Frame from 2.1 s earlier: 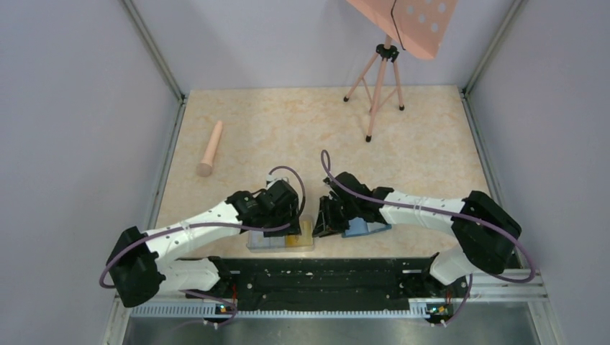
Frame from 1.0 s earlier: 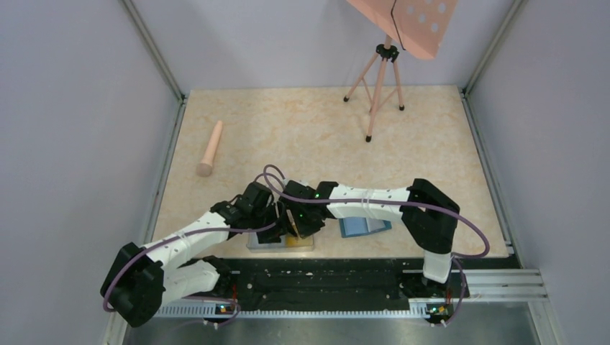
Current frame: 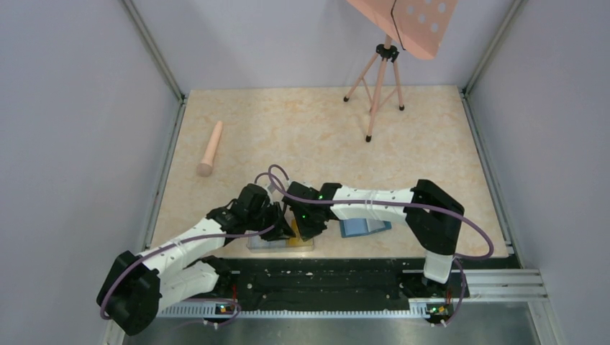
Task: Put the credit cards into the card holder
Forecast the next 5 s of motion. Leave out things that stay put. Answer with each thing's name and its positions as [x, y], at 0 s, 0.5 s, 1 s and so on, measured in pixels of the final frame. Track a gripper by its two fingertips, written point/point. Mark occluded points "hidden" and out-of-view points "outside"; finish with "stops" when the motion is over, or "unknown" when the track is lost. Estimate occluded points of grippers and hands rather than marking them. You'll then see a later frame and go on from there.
gold credit card: [297, 229] [299, 230] [301, 228] [303, 222] [308, 215] [316, 214] [336, 201] [369, 207] [373, 214] stops
robot's left gripper: [292, 236]/[295, 235] [297, 235]/[297, 235] [301, 234]/[301, 234] [299, 223]/[299, 223] [309, 216]/[309, 216] [312, 216]/[312, 216] [309, 218]/[316, 215] [332, 215]/[338, 215] [334, 221]/[334, 221] stops
robot's right gripper: [304, 239]/[305, 239] [305, 238]/[305, 238] [304, 224]/[306, 224] [320, 220]/[340, 219] [323, 214]/[329, 215] [318, 213]/[318, 213] [338, 200]/[338, 201] [373, 207]/[373, 207] [375, 213]/[375, 213] [374, 218]/[374, 218] [370, 214]/[370, 214]

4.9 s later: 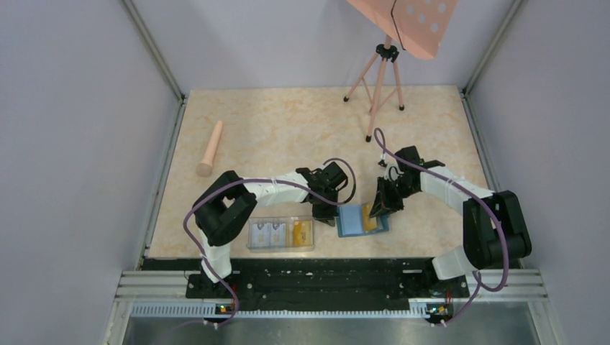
gold credit card: [369, 216] [368, 213] [366, 215] [364, 217] [363, 219] [364, 220] [370, 222] [371, 222] [356, 224] stops
robot's left gripper: [333, 224]/[333, 224] [335, 221]/[336, 221] [336, 223]/[336, 223] [336, 224]/[336, 224] [336, 224]/[336, 224] [336, 224]/[336, 224] [338, 224]/[338, 224] [341, 225]/[341, 225] [341, 225]/[341, 225] [336, 218]/[344, 219] [344, 222]/[354, 222]
robot's right gripper: [370, 216]/[370, 216] [370, 211]/[370, 211] [366, 214]/[366, 214] [365, 218]/[365, 218] [364, 219]/[365, 220] [360, 221]/[370, 222] [358, 218]/[378, 219] [360, 219]/[377, 220] [359, 226]/[364, 226] [354, 218]/[366, 219] [368, 227]/[370, 227]

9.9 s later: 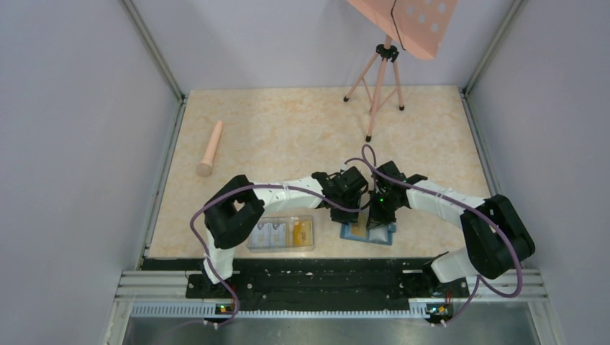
blue card holder: [367, 228] [366, 228] [366, 228] [365, 227] [358, 225] [353, 223] stops
robot's left gripper: [348, 223]/[356, 224] [344, 220]/[353, 221] [348, 224]/[356, 225] [354, 224]/[356, 224] [347, 220]/[350, 220] [366, 226]/[376, 226] [358, 223]/[369, 223] [317, 220]/[329, 219] [278, 226]/[289, 222] [284, 239]/[291, 237] [293, 236]/[299, 234]
robot's right gripper: [368, 227]/[368, 227] [367, 228]/[367, 228] [367, 228]/[367, 228] [367, 228]/[367, 228] [366, 210]/[366, 210] [375, 205]/[375, 205] [374, 210]/[374, 210] [357, 219]/[357, 219] [319, 223]/[327, 223] [311, 230]/[315, 230] [311, 231]/[314, 231]

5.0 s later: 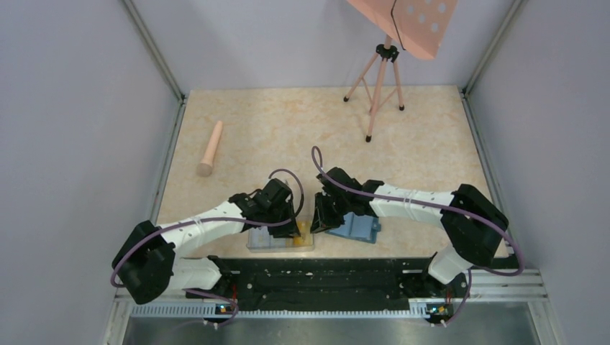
gold credit card: [301, 233] [301, 233] [303, 232] [304, 232] [305, 232] [305, 232] [306, 231] [306, 231] [306, 229] [303, 223] [302, 215]
robot's left gripper: [294, 236]/[299, 234] [299, 235]/[299, 235] [294, 239]/[298, 238] [298, 237]/[298, 237] [298, 238]/[302, 238] [299, 236]/[301, 236] [299, 236]/[305, 236] [309, 232]/[314, 232] [310, 235]/[310, 235] [307, 231]/[307, 231] [295, 218]/[295, 218]
robot's right gripper: [311, 231]/[314, 231] [311, 231]/[314, 231] [311, 231]/[314, 231] [313, 232]/[315, 232] [313, 232]/[315, 232] [313, 232]/[315, 232] [313, 232]/[315, 232] [313, 232]/[315, 232] [313, 232]/[316, 232] [312, 230]/[317, 230] [309, 210]/[326, 211]

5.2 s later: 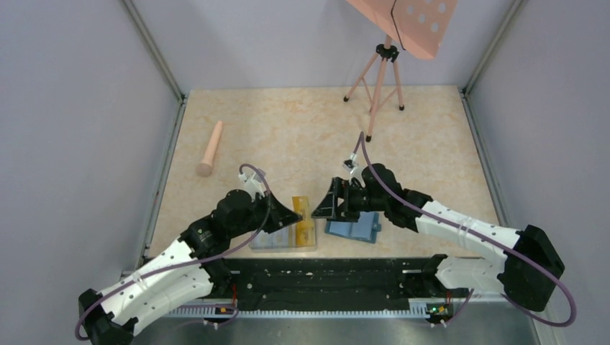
gold credit card: [301, 213] [312, 212] [320, 211] [338, 212] [356, 216] [362, 218] [367, 217] [368, 218] [366, 221] stops
robot's left gripper: [301, 217]/[301, 217] [309, 216]/[309, 216] [302, 225]/[314, 217] [314, 208]/[327, 204] [327, 213]/[337, 212] [336, 221]/[340, 221] [339, 223]/[348, 222] [336, 224]/[338, 224] [336, 229]/[336, 229] stops
robot's right gripper: [312, 214]/[326, 217] [312, 212]/[313, 212] [318, 210]/[318, 210] [349, 202]/[349, 202] [359, 216]/[359, 216] [364, 219]/[364, 219] [370, 217]/[370, 217] [370, 224]/[370, 224] [367, 225]/[367, 225] stops

